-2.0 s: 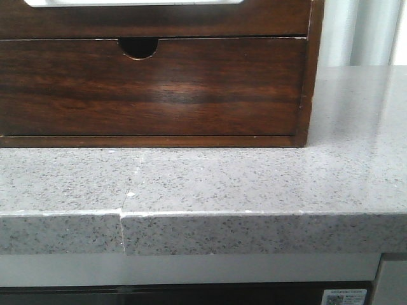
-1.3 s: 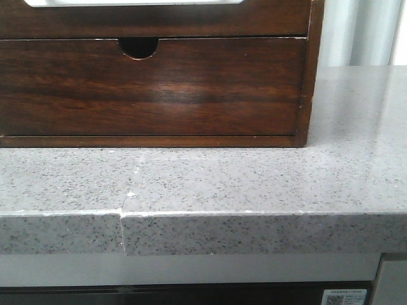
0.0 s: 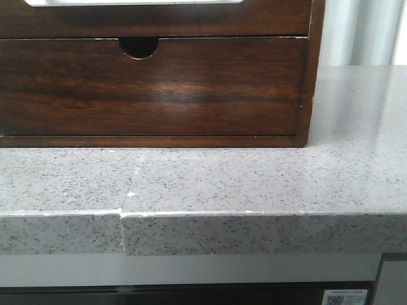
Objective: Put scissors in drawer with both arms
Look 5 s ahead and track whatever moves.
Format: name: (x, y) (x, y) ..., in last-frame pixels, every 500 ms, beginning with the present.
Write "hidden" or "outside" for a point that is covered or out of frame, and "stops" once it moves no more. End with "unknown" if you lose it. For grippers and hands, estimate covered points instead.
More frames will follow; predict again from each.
dark wooden drawer with white handle: (155, 19) (155, 19) (155, 19) (155, 19) (155, 19) (155, 19) (155, 19) (157, 20) (164, 23) (170, 26) (175, 28)

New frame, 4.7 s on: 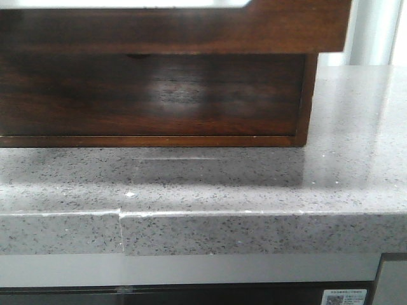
dark wooden drawer with white handle: (173, 27) (177, 28) (180, 30) stops

